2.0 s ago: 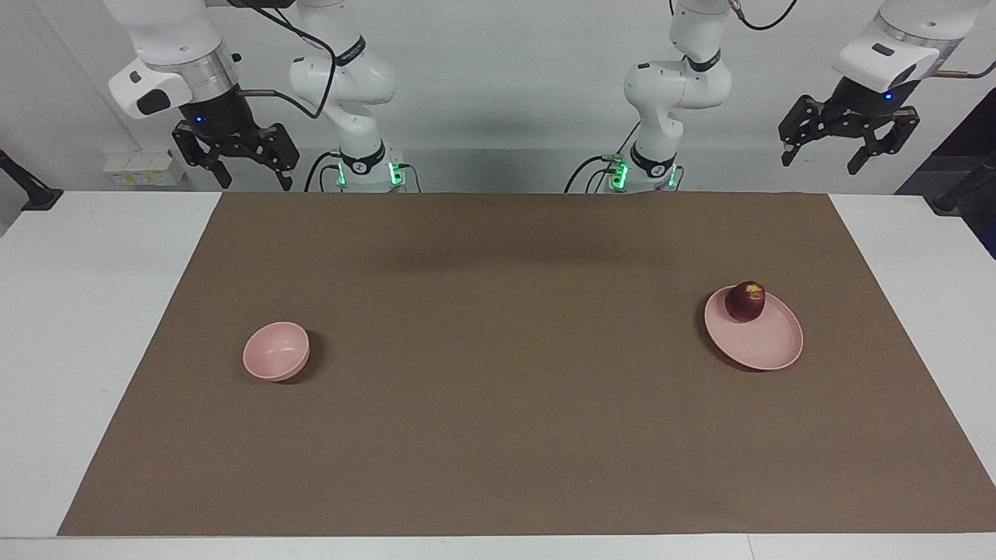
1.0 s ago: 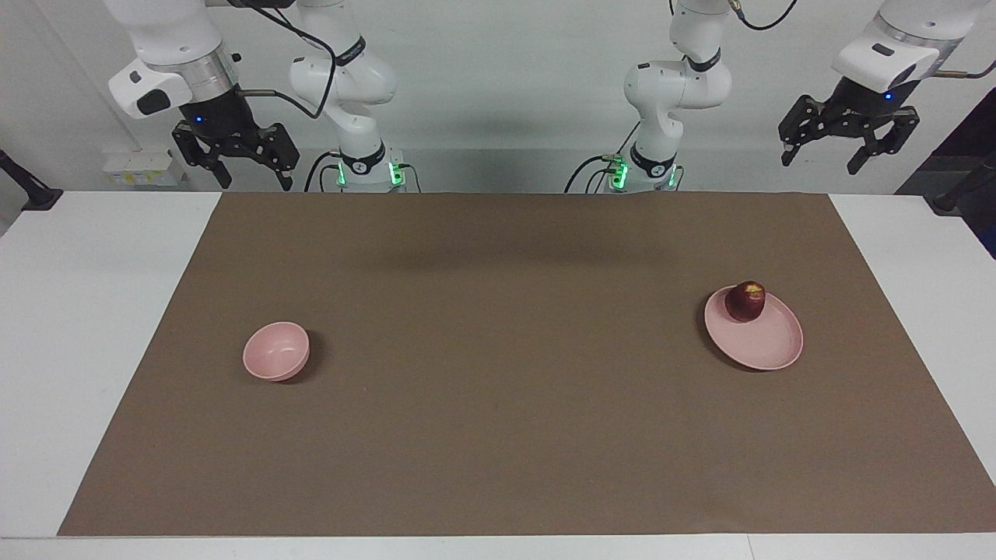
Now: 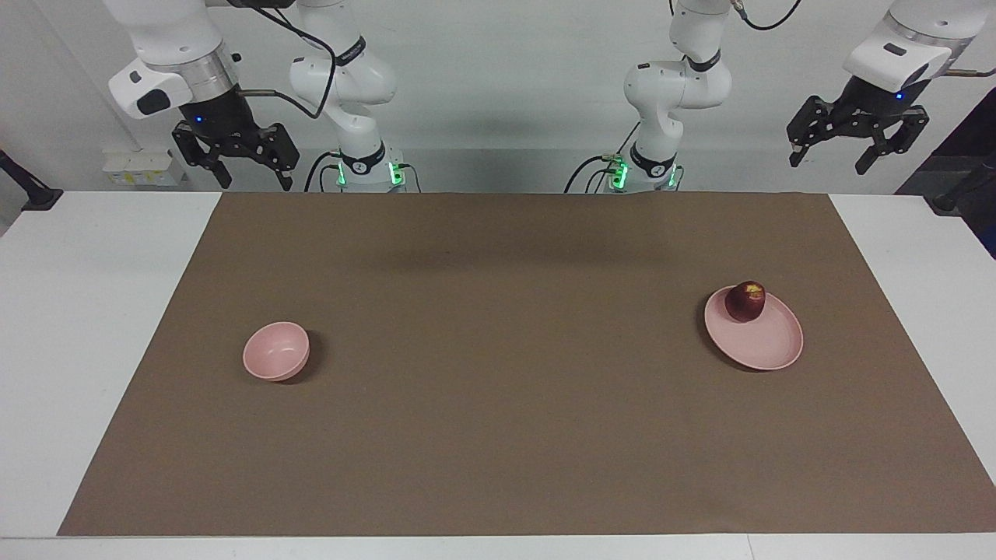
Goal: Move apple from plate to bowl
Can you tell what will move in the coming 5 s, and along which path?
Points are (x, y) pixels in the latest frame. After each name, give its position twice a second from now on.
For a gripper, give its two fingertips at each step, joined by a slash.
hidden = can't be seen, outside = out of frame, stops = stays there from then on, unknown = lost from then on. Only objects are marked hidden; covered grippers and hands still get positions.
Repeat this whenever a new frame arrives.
robot's left gripper: (797, 162)/(859, 168) (801, 166)/(864, 172) (807, 170)/(869, 175) (808, 175)/(869, 180) (807, 173)/(868, 178) (804, 180)/(864, 185) (787, 213)/(844, 218) (773, 241)/(826, 247) (764, 254)/(816, 259) (759, 264)/(810, 270) (742, 289)/(789, 293)

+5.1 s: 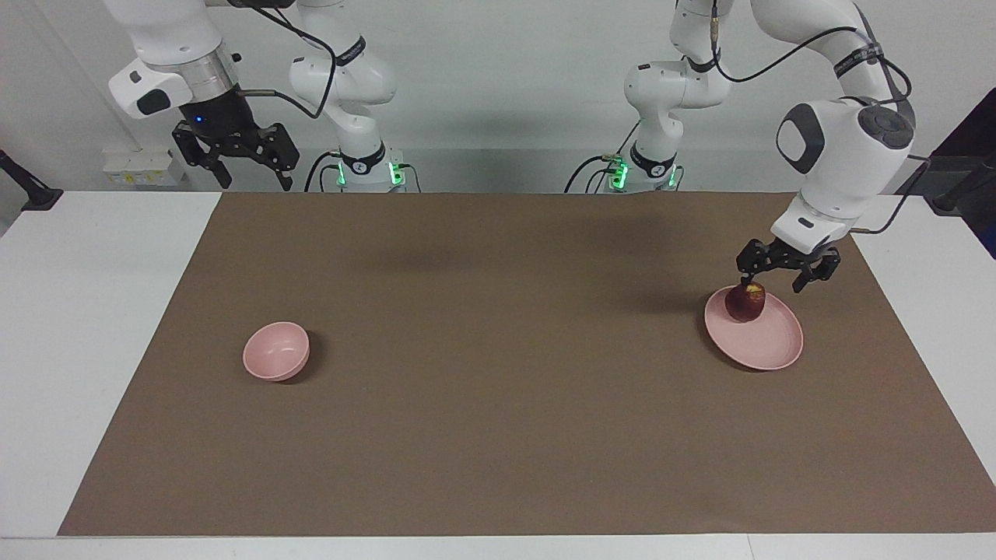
dark red apple: (745, 302) (745, 302) (745, 302) (745, 302) (745, 302) (745, 302) (745, 302) (746, 302) (751, 306) (751, 311) (698, 305)
robot's left gripper: (739, 291)/(786, 295) (737, 301)/(781, 304) (733, 303)/(776, 305) (733, 303)/(775, 305) (733, 302)/(775, 305) (732, 302)/(774, 304) (728, 300)/(770, 302) (730, 302)/(765, 303) (737, 306)/(769, 307) (740, 308)/(775, 312) (687, 299)/(719, 308)

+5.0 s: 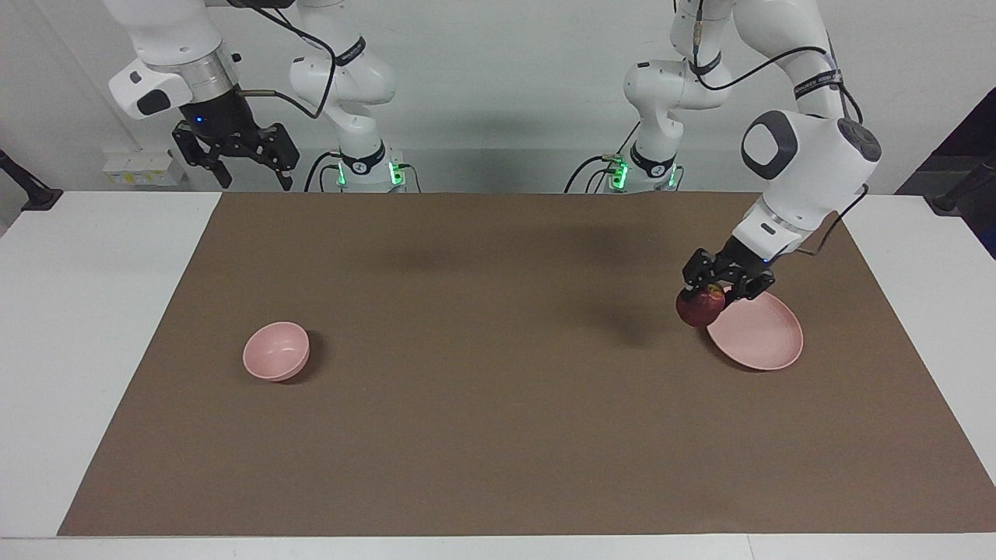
dark red apple: (699, 305) (666, 299) (558, 264) (515, 251) (500, 256) stops
robot's left gripper: (689, 300)/(722, 308) (611, 283)/(643, 295) (543, 256)/(573, 270) (504, 241)/(530, 256) (485, 247)/(511, 261) (485, 247)/(511, 261) (485, 247)/(511, 261) (485, 247)/(511, 261) (485, 247)/(511, 261) (486, 247)/(512, 262) (482, 240)/(518, 260)
robot's right gripper: (230, 184)/(286, 186) (221, 184)/(277, 188) (228, 196)/(282, 200) (260, 220)/(310, 221) (340, 236)/(373, 247) (415, 254)/(434, 280) (457, 253)/(470, 283) (478, 246)/(492, 275) stops

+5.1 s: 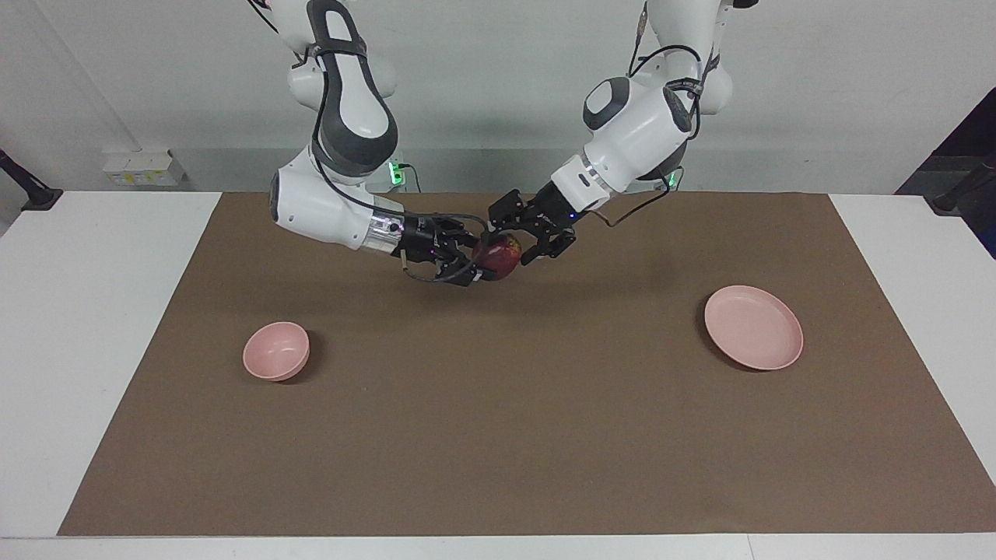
dark red apple: (496, 257) (482, 267) (428, 285) (393, 296) (265, 344) (269, 357) stops
robot's left gripper: (483, 240)/(519, 261) (537, 252)/(578, 269) (619, 271)/(665, 284) (669, 257)/(720, 267) (753, 210)/(811, 221) (777, 186)/(838, 196) (786, 187)/(847, 195) (786, 181)/(844, 187) stops
robot's right gripper: (485, 246)/(493, 273) (456, 259)/(462, 286) (406, 276)/(420, 297) (328, 312)/(358, 324) (235, 344)/(274, 348) (248, 355)/(286, 358) (254, 354)/(299, 358) (231, 307)/(279, 313) (222, 235)/(274, 241) (219, 180)/(274, 185) (229, 184)/(284, 188)

